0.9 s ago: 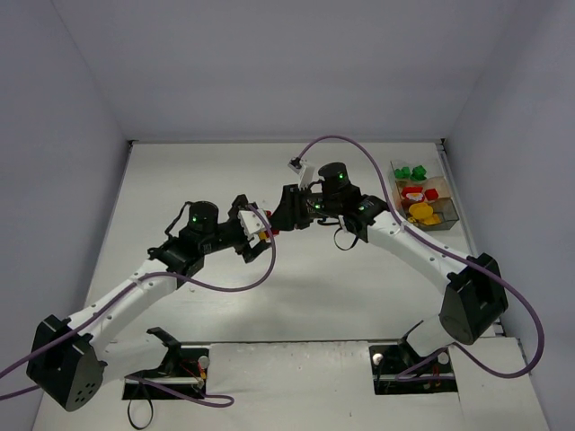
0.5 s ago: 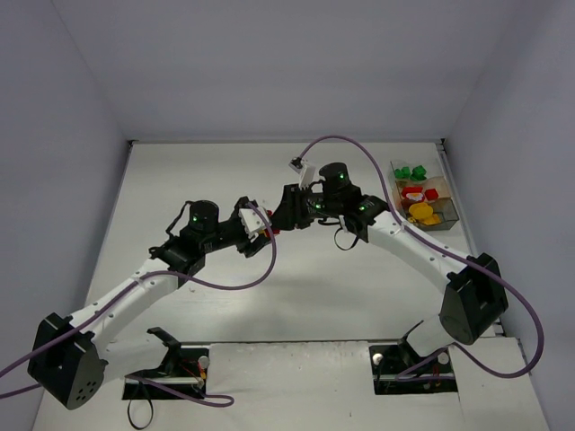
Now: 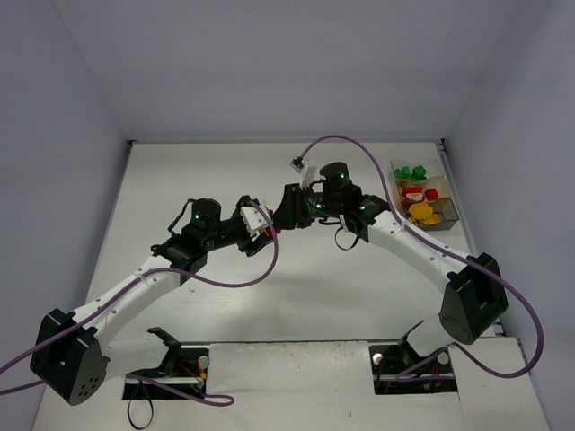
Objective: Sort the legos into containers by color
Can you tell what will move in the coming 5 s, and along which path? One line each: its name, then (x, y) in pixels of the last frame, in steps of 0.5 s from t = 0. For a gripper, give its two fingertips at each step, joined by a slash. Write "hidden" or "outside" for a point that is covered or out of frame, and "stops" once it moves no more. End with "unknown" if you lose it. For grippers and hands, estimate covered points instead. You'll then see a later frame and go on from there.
red lego brick: (273, 222) (315, 199) (378, 185) (429, 196) (430, 192) (429, 195) (429, 195) (429, 195) (429, 195) hidden (429, 195)
yellow lego brick: (263, 225) (263, 227) (261, 228) (259, 225) (260, 225) (261, 226) (264, 223) (266, 221) (266, 219) (359, 211) (434, 215)
robot's left gripper: (266, 218)/(275, 236) (265, 219)/(273, 236) (262, 221)/(271, 237) (258, 218)/(268, 234) (258, 219)/(269, 234) (262, 218)/(272, 235) (266, 215)/(273, 234) (268, 212)/(276, 230) (268, 211)/(276, 230) (249, 205)/(270, 226) (226, 207)/(254, 217)
robot's right gripper: (266, 226)/(271, 225) (294, 204)/(299, 204) (391, 183)/(397, 187) (427, 188)/(432, 194) (422, 182)/(431, 193) (410, 154)/(423, 167) (288, 197)/(302, 194) (259, 223)/(271, 217) (259, 222)/(264, 220) (342, 192)/(348, 194) (434, 206)/(440, 212)

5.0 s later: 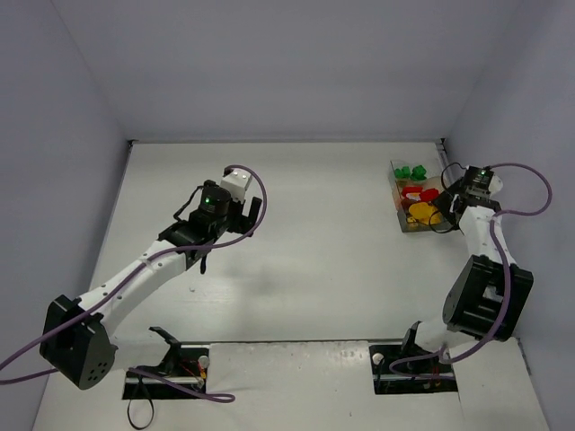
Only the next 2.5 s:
robot's left gripper: (226, 207)/(254, 216) (224, 209)/(252, 219) (224, 210)/(252, 219) (208, 200)/(239, 203) (166, 209)/(201, 207) (134, 238)/(169, 229)
robot's right gripper: (434, 205)/(439, 210) (435, 208)/(440, 213) (435, 196)/(449, 212) (428, 162)/(461, 175) (422, 211)/(460, 215) (401, 233)/(436, 229)

